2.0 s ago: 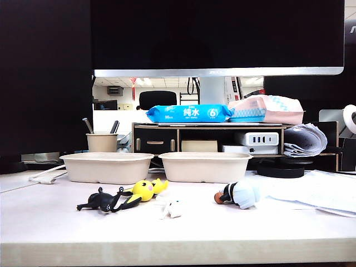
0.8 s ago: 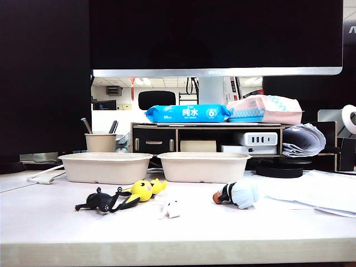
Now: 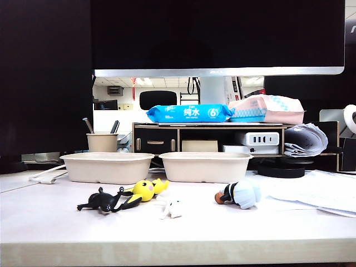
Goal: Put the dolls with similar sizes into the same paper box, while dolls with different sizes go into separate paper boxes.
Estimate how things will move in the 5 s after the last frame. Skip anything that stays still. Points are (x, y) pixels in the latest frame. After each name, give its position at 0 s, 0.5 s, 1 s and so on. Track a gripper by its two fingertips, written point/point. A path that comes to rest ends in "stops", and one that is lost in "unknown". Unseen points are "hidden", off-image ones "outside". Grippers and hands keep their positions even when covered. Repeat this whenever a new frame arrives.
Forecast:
black cat doll: (103, 201) (103, 201) (103, 201) (103, 201) (103, 201) (103, 202) (102, 202) (97, 194) (107, 141) (150, 120) (189, 118)
robot's left gripper: (14, 143)/(14, 143) (9, 199)/(9, 199) (2, 191)/(2, 191) (1, 191)/(1, 191) (1, 191)/(1, 191) (1, 191)/(1, 191) (1, 191)/(1, 191) (1, 191)/(1, 191) (2, 188)/(2, 188) (1, 115)/(1, 115) outside
robot's right gripper: outside outside (190, 43)/(191, 44) (100, 155)/(115, 153) (52, 157)/(79, 151) (75, 199)/(98, 185) (87, 215)/(109, 201) (85, 217)/(92, 213) (99, 184)/(106, 181) (158, 124)/(163, 123) (185, 141)/(193, 138)

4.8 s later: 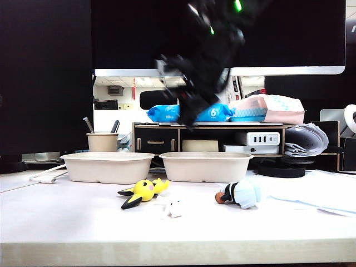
white cat doll: (174, 205) (174, 205) (174, 205) (174, 205) (174, 205) (173, 204) (171, 204) (171, 204) (170, 176) (194, 144) (218, 130)
robot's left gripper: outside (3, 133)/(3, 133) (1, 193)/(1, 193) (0, 193)/(0, 193) (0, 193)/(0, 193) (0, 193)/(0, 193) (6, 190)/(6, 190) (11, 175)/(11, 175) (11, 151)/(11, 151) (8, 108)/(8, 108) (7, 108)/(7, 108)
robot's right gripper: (181, 124)/(186, 123) (179, 130)/(198, 129) (153, 152)/(179, 152) (152, 181)/(186, 171) (149, 202)/(187, 192) (145, 211)/(179, 203) (154, 213)/(175, 207) (159, 213)/(171, 210) (161, 196)/(171, 193) (184, 132)/(191, 131) (213, 140)/(231, 141)

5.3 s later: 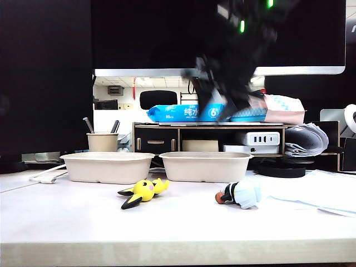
yellow Pichu doll: (144, 191) (144, 191) (144, 191) (144, 191) (144, 191) (142, 190) (127, 166) (101, 122) (93, 133) (102, 165) hidden
robot's left gripper: (7, 115)/(7, 115) (8, 187)/(8, 187) (7, 192)/(7, 192) (7, 193)/(7, 193) (7, 192)/(7, 192) (7, 193)/(7, 193) (9, 172)/(9, 172) outside outside outside outside
robot's right gripper: (196, 121)/(212, 125) (156, 140)/(170, 141) (152, 166)/(161, 150) (157, 189)/(157, 168) (152, 201)/(152, 182) (149, 203)/(149, 195) (146, 195)/(148, 188) (103, 129)/(111, 125) (88, 126)/(96, 122) (106, 108)/(124, 101) (167, 112)/(181, 107)

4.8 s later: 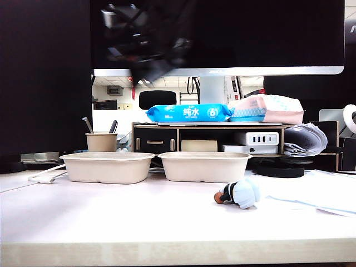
doll with pale blue hair: (240, 194) (240, 194) (240, 194) (240, 194) (240, 194) (236, 190) (226, 178) (166, 133) (125, 135) hidden hidden
robot's left gripper: outside outside (7, 197)/(7, 197) (21, 198)/(21, 198) (25, 167)/(25, 167) (25, 160)/(25, 160) (24, 152)/(24, 152) outside outside outside outside
robot's right gripper: (131, 89)/(147, 85) (199, 155)/(213, 149) (212, 195)/(235, 183) (223, 198)/(246, 185) (231, 211)/(253, 196) (227, 206)/(244, 196) (226, 203)/(242, 194) (143, 126)/(160, 128) (106, 130)/(122, 133) (110, 134)/(127, 136) (130, 77)/(131, 77)

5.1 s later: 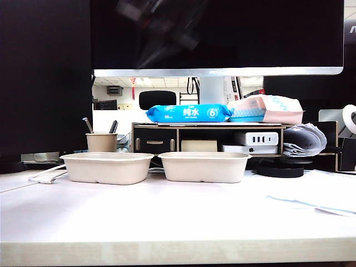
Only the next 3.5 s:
robot's right gripper: (139, 64)/(139, 64) outside outside outside outside outside outside outside

